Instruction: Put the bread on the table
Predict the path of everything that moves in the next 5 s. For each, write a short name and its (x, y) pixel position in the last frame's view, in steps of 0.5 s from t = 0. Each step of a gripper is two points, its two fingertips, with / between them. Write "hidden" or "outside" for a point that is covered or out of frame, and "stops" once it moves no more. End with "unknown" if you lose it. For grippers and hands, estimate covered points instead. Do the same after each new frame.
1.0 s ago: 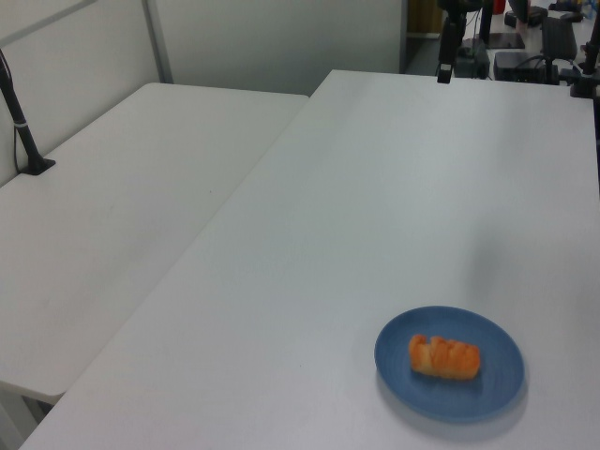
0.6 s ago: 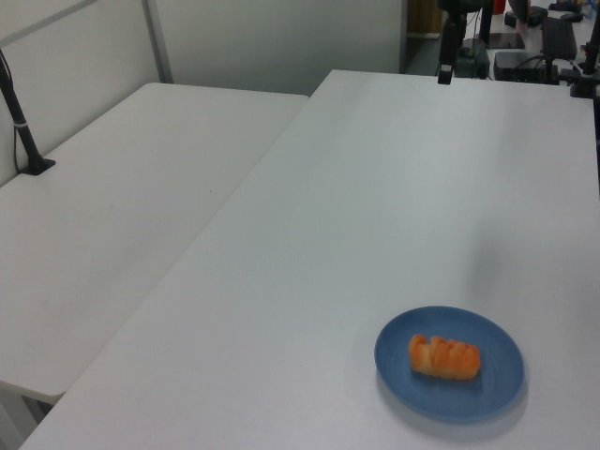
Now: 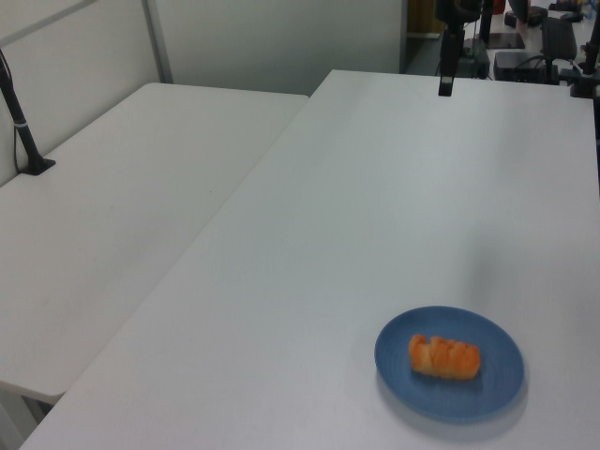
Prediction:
golden bread roll: (444, 357) (444, 357) (444, 357) (444, 357) (444, 357) (444, 357) (445, 357) (442, 352) (427, 332) (392, 296) (341, 268)
gripper: (451, 82)/(447, 99) (465, 117)/(467, 133) (478, 178)/(480, 199) (470, 245)/(468, 274) (466, 295)/(460, 334) (454, 325)/(448, 367) (451, 338)/(447, 377) (454, 351)/(452, 373) (438, 333)/(435, 346) (402, 296)/(398, 308) (348, 266)/(344, 277)

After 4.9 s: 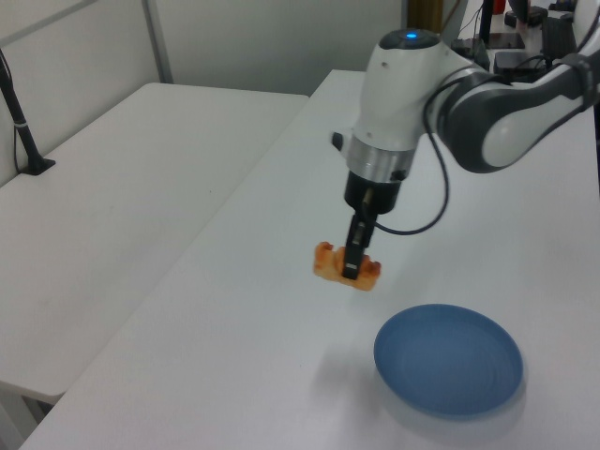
golden bread roll: (347, 267) (295, 277) (276, 294) (273, 303) (271, 307) stops
gripper: (356, 268)/(352, 279) (298, 275)/(294, 287) (284, 295)/(280, 306) (282, 302)/(276, 315) (288, 290)/(274, 317) (293, 253)/(278, 280) (371, 176)/(352, 199) (472, 83)/(449, 102) (498, 62)/(474, 78) (484, 59)/(467, 74) (454, 61)/(445, 75)

